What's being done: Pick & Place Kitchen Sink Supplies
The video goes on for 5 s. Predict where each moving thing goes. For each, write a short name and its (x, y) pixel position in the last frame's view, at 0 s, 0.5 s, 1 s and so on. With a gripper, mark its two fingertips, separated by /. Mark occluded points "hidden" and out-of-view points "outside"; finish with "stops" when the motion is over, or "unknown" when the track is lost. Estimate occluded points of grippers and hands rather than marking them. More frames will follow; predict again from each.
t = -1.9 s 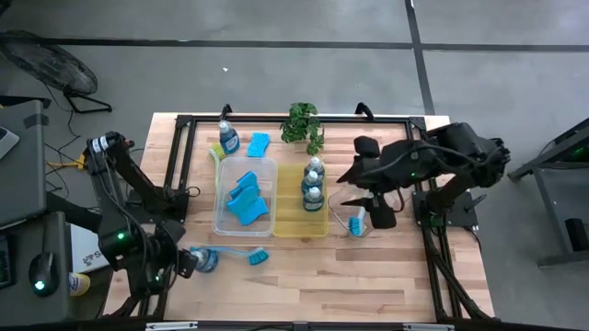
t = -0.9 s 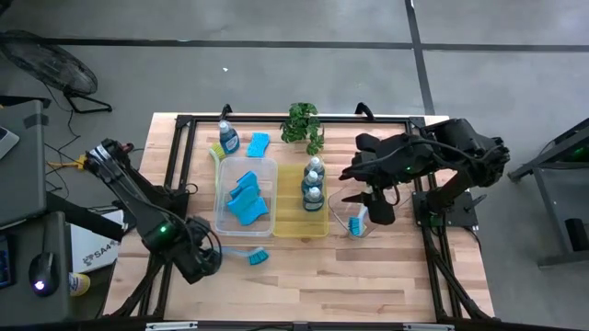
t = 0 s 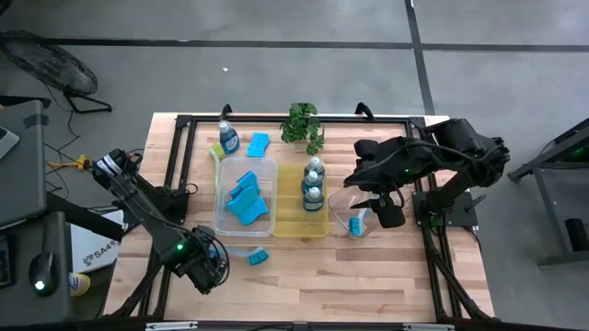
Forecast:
blue dish soap bottle: (205, 260) (205, 260) (205, 260) (205, 260) (216, 264) (237, 270) (259, 231) (281, 181) (285, 161) (284, 149) (288, 157)
robot's left gripper: (190, 258)/(211, 267) (193, 257)/(207, 263) (194, 261)/(204, 265) (196, 260)/(205, 264) (205, 267)/(214, 272) (224, 269)/(232, 276) (259, 230)/(265, 238) (273, 174)/(278, 182) (276, 140)/(279, 148) (278, 137)/(280, 146) (283, 146)/(282, 156)
robot's right gripper: (351, 207)/(345, 187) (358, 211)/(351, 192) (358, 211)/(351, 192) (364, 209)/(357, 190) (389, 189)/(383, 169) (401, 177)/(396, 157) (401, 178)/(395, 157) (398, 169)/(395, 149) (393, 154)/(395, 135) (389, 146)/(393, 129) (381, 145)/(387, 128)

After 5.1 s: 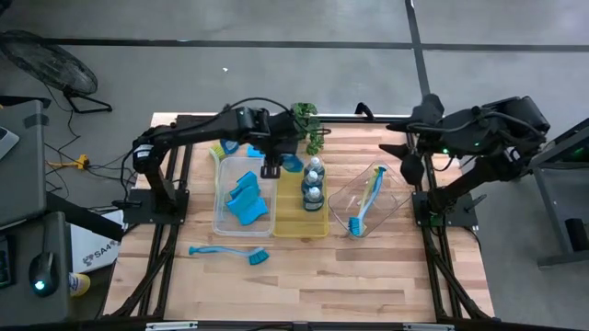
blue dish soap bottle: (289, 159) (291, 168) (291, 170) (291, 171) stops
robot's left gripper: (283, 149)/(283, 159) (284, 158)/(283, 167) (283, 163)/(282, 172) (284, 160)/(284, 171) (284, 163)/(284, 174) (284, 163)/(284, 174) (285, 162)/(285, 177) (283, 155)/(285, 172) (280, 142)/(285, 159) (287, 117)/(296, 130) (244, 106)/(257, 115)
robot's right gripper: (379, 146)/(385, 129) (368, 151)/(375, 134) (367, 147)/(376, 130) (367, 147)/(375, 130) (367, 147)/(375, 130) (367, 147)/(375, 131) (367, 148)/(375, 131) (368, 153)/(374, 136) (383, 143)/(389, 124) (398, 138)/(403, 119) (389, 143)/(396, 126)

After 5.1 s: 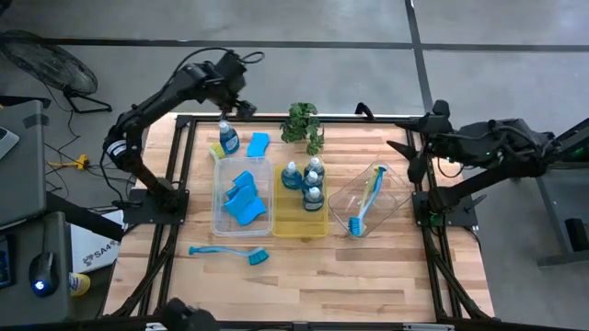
blue dish soap bottle: (228, 138) (228, 138) (228, 138) (228, 138) (228, 138) (230, 133) (232, 126) (234, 119) (247, 120) (259, 133) (269, 151)
robot's left gripper: (234, 105)/(247, 113) (216, 115)/(229, 122) (217, 126)/(229, 134) (221, 130)/(232, 137) (223, 133)/(230, 137) (222, 133)/(229, 137) (223, 129)/(230, 133) (227, 115)/(234, 120) (239, 112)/(245, 118) (251, 126)/(256, 133) (265, 146)/(268, 153)
robot's right gripper: (386, 141)/(393, 125) (376, 133)/(385, 119) (365, 133)/(373, 120) (363, 133)/(371, 120) (363, 134)/(371, 121) (363, 136)/(370, 122) (362, 137)/(369, 124) (362, 138)/(369, 124) (362, 139)/(368, 125) (362, 142)/(367, 127) (361, 146)/(366, 131)

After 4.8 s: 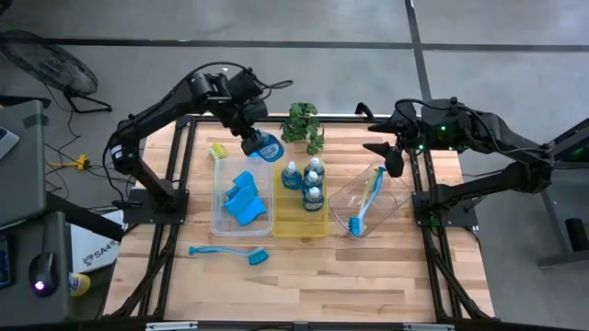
blue dish soap bottle: (265, 145) (274, 160) (283, 174) (291, 186) (293, 187) stops
robot's left gripper: (258, 138)/(262, 145) (275, 158)/(277, 167) (281, 175)/(283, 185) (285, 181)/(287, 190) (287, 184)/(289, 193) (285, 184)/(287, 193) (287, 182)/(288, 192) (290, 182)/(292, 193) (290, 184)/(292, 196) (285, 176)/(288, 195) (283, 162)/(288, 182)
robot's right gripper: (361, 145)/(366, 130) (362, 150)/(365, 134) (364, 155)/(366, 139) (368, 159)/(370, 143) (376, 157)/(378, 141) stops

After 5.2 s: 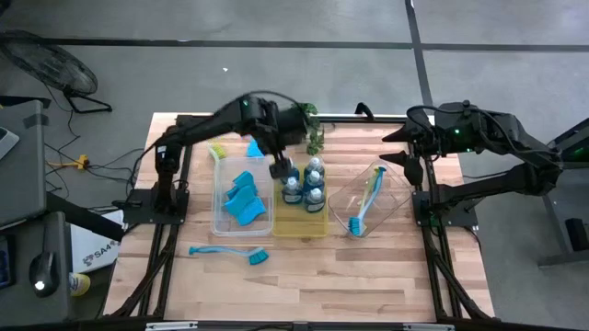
blue sponge: (258, 145) (258, 145) (258, 145) (258, 145) (258, 145) (257, 145) (256, 145) (255, 144) (252, 144) (250, 144) (245, 139)
robot's left gripper: (278, 148)/(284, 168) (261, 116)/(271, 131) (246, 121)/(259, 129) (247, 125)/(261, 130) (245, 132)/(260, 136) (245, 134)/(258, 137) (246, 141)/(258, 144) (247, 144)/(255, 146) (248, 145)/(251, 146) (247, 145)/(248, 145) (239, 136)/(239, 136)
robot's right gripper: (378, 156)/(380, 141) (378, 150)/(382, 136) (378, 142)/(385, 129) (371, 141)/(379, 128) (367, 138)/(375, 126) stops

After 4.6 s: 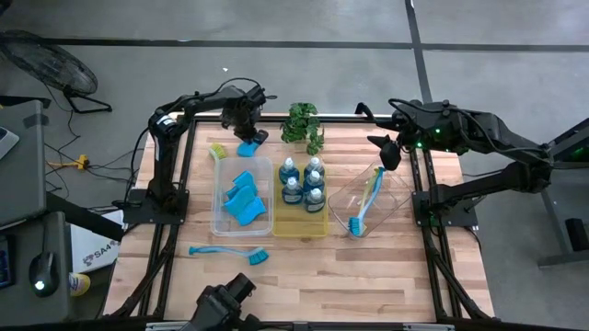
blue sponge: (249, 144) (244, 138) (238, 131) (248, 122) (255, 124) (255, 147) (253, 178) (241, 195) (239, 199) stops
robot's left gripper: (247, 144)/(247, 144) (238, 136)/(238, 136) (237, 127)/(238, 127) (248, 114)/(249, 114) (254, 116)/(254, 117) (261, 133)/(262, 133) (255, 167)/(256, 168) (240, 187)/(240, 188) (239, 189)/(239, 190) (241, 190)/(243, 192) (239, 189)/(245, 197)
robot's right gripper: (366, 137)/(374, 125) (366, 138)/(374, 125) (366, 140)/(373, 127) (366, 143)/(373, 130) (366, 147)/(372, 134) (366, 152)/(371, 138) (378, 153)/(382, 138) (383, 154)/(386, 139) stops

